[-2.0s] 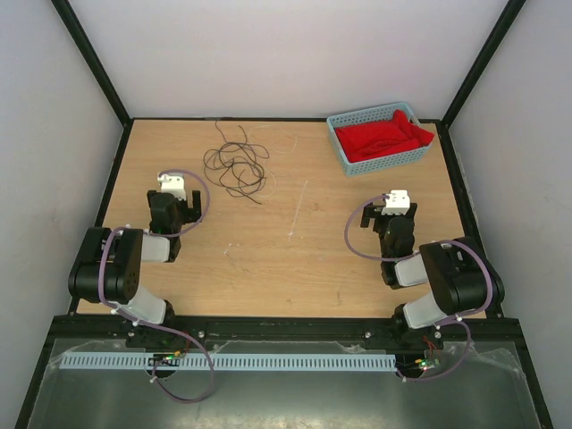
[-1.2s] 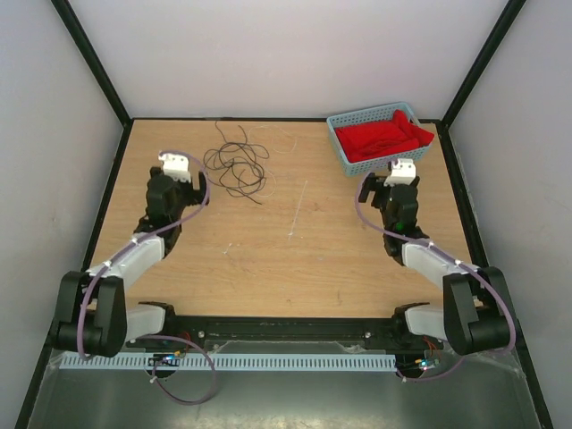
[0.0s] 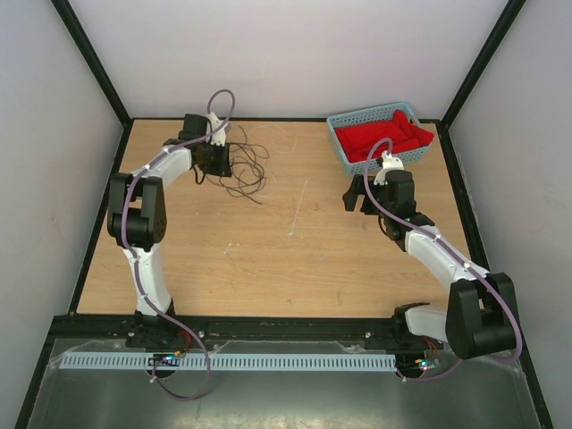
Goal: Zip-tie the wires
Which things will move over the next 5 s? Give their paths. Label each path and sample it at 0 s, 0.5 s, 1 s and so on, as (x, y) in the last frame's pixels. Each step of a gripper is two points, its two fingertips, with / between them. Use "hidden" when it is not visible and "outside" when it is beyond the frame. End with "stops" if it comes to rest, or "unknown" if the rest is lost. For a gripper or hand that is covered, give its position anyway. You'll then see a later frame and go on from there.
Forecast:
black wire: (234, 164) (235, 159) (230, 133) (238, 118) (248, 124) (253, 122) (218, 99) (180, 62) (174, 98) (214, 132) (264, 161)
white wire: (267, 156) (267, 156) (265, 164) (264, 167) (266, 167) (268, 166) (261, 162) (261, 158) stops
grey wire: (238, 164) (240, 163) (227, 148) (232, 140) (241, 150) (254, 155) (238, 150) (235, 146) (245, 147) (249, 147) (249, 147)
dark brown wire: (240, 170) (243, 170) (230, 164) (237, 153) (244, 164) (257, 168) (243, 174) (243, 172) (248, 171) stops
robot's left gripper: (226, 174)/(231, 175) (225, 142)/(225, 143) (217, 83)/(218, 84) (222, 74)/(223, 74) (237, 81)/(238, 81) (241, 76)/(241, 76) (184, 49)/(184, 49) (131, 26)/(132, 26) (130, 43)/(130, 43) (191, 100)/(191, 100) (249, 125)/(249, 125)
robot's right gripper: (344, 196)/(370, 197) (340, 196)/(364, 197) (326, 170)/(347, 167) (275, 166)/(292, 153) (241, 121)/(259, 105) (235, 109)/(238, 107) (234, 120)/(235, 119) (238, 126)/(240, 126) (249, 142)/(266, 137) (286, 166)/(303, 139) (278, 214)/(291, 184)

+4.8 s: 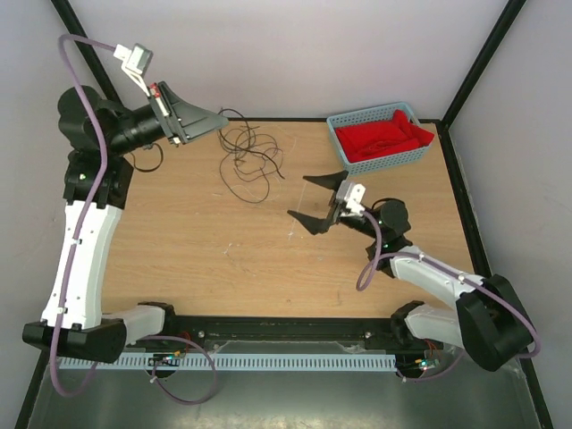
black wire: (248, 137) (279, 181) (277, 166) (279, 156) (277, 157) (276, 168) (279, 166) (281, 165) (277, 165) (272, 198) (284, 219)
robot's left gripper: (227, 118)/(227, 118) (264, 128)/(264, 128) (262, 123)/(262, 123) (261, 122)/(261, 122) (263, 124)/(263, 124) (263, 124)/(263, 124) (264, 124)/(264, 124) (267, 127)/(267, 127) (263, 131)/(263, 132) (237, 189)/(237, 189) (246, 219)/(247, 219)
robot's right gripper: (288, 208)/(302, 177) (264, 230)/(273, 200) (267, 238)/(275, 208) (265, 233)/(275, 204) (263, 219)/(274, 195) (262, 225)/(272, 201) (272, 234)/(282, 207) (267, 229)/(277, 201) (283, 218)/(283, 218) (347, 199)/(347, 199) (396, 202)/(396, 202)

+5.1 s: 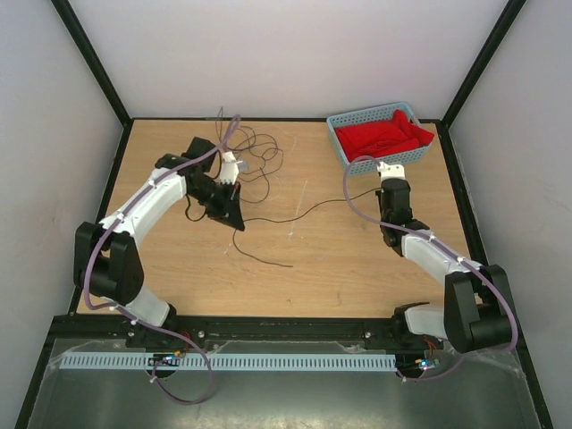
black wire: (288, 223) (272, 223) (270, 221) (281, 224) (291, 227) (296, 229) (301, 232) (300, 231) (294, 237) (293, 243) (291, 245)
robot's left gripper: (243, 228)/(244, 228) (216, 226)/(216, 227) (213, 218)/(214, 219) (216, 219)/(221, 226) (204, 209)/(227, 223) (213, 246)/(234, 257) (228, 257)/(229, 258) (214, 249)/(215, 249) (196, 242)/(197, 242) (197, 247)/(199, 248) (178, 237)/(207, 245)
robot's right gripper: (397, 202)/(397, 202) (389, 206)/(389, 206) (384, 217)/(384, 217) (382, 217)/(401, 216) (371, 213)/(396, 211) (364, 211)/(391, 209) (375, 181)/(406, 181) (390, 193)/(421, 193) (412, 199)/(441, 201) (382, 185)/(410, 188) (326, 183)/(349, 184)

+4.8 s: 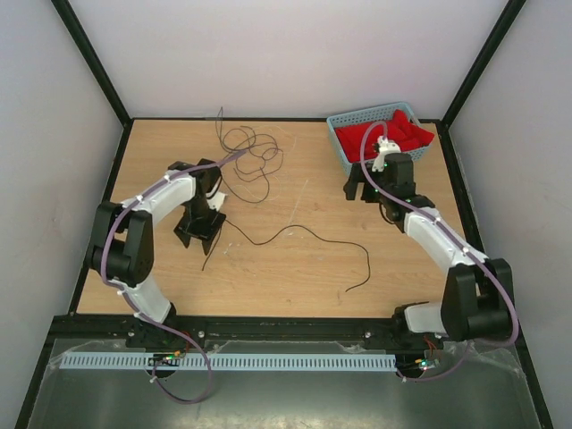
white wire: (265, 156) (265, 156) (266, 148) (269, 139) (276, 126) (282, 127) (284, 131) (278, 133) (268, 125) (261, 121) (258, 120)
grey wire: (249, 147) (249, 147) (249, 148) (249, 149) (250, 152) (255, 157) (258, 161) stops
robot's left gripper: (188, 247)/(206, 253) (174, 210)/(206, 215) (180, 192)/(212, 198) (185, 194)/(215, 200) (184, 178)/(215, 186) (201, 131)/(229, 145) (235, 109)/(255, 134) (274, 123)/(278, 130) (261, 102)/(262, 102) (235, 81)/(235, 81) (232, 83)/(233, 83)
robot's right gripper: (345, 187)/(370, 187) (302, 148)/(323, 152) (283, 142)/(298, 146) (287, 135)/(287, 135) (301, 42)/(301, 42) (309, 62)/(309, 62) (300, 110)/(300, 110) (300, 127)/(300, 127) (296, 148)/(312, 120) (291, 161)/(311, 150) (280, 152)/(298, 148)

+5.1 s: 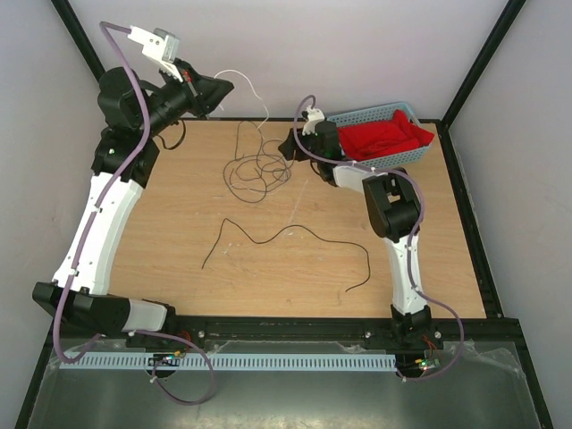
white wire: (257, 120) (245, 99) (249, 87) (263, 127) (277, 166) (289, 202) (291, 222) (290, 232) (295, 232) stops
dark brown wire: (256, 174) (259, 172) (267, 168) stops
robot's left gripper: (229, 82)/(230, 82) (178, 80)/(179, 80) (152, 110)/(152, 110) (183, 144)/(183, 144) (223, 174)/(223, 174) (211, 218)/(212, 218) (211, 238)/(211, 238) (209, 244)/(210, 244) (201, 252)/(208, 245) (178, 225)/(200, 210) (173, 211)/(196, 197)
robot's right gripper: (280, 147)/(292, 145) (293, 116)/(293, 116) (324, 49)/(324, 49) (378, 98)/(378, 98) (410, 137)/(410, 137) (361, 195)/(361, 195) (351, 218)/(351, 218) (340, 223)/(358, 214) (322, 194)/(344, 186) (290, 168)/(311, 164) (241, 161)/(258, 157)

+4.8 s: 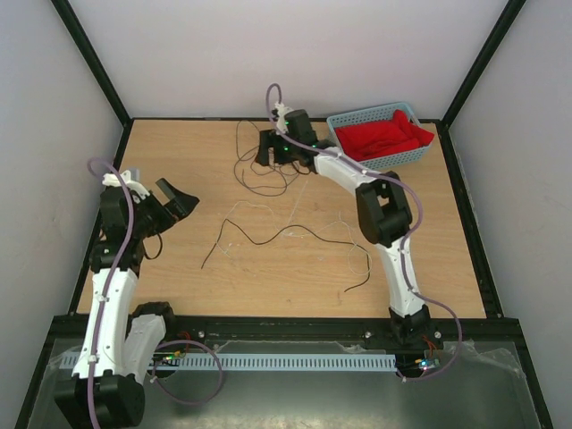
robot's left gripper: (174, 213)/(196, 199) (174, 210)/(196, 197) (174, 211)/(197, 198) (174, 199)/(198, 190) (216, 154)/(238, 169) (259, 139)/(270, 157) (274, 142)/(275, 143) (272, 138)/(279, 151) (268, 131)/(281, 154) (275, 135)/(276, 136) (252, 107)/(252, 108)
robot's right gripper: (257, 160)/(276, 156) (240, 161)/(257, 158) (245, 159)/(252, 158) (250, 150)/(250, 150) (265, 103)/(265, 103) (276, 130)/(276, 130) (276, 137)/(276, 137) (278, 135)/(278, 135) (276, 136)/(276, 136) (274, 137)/(283, 131) (289, 154)/(310, 136)

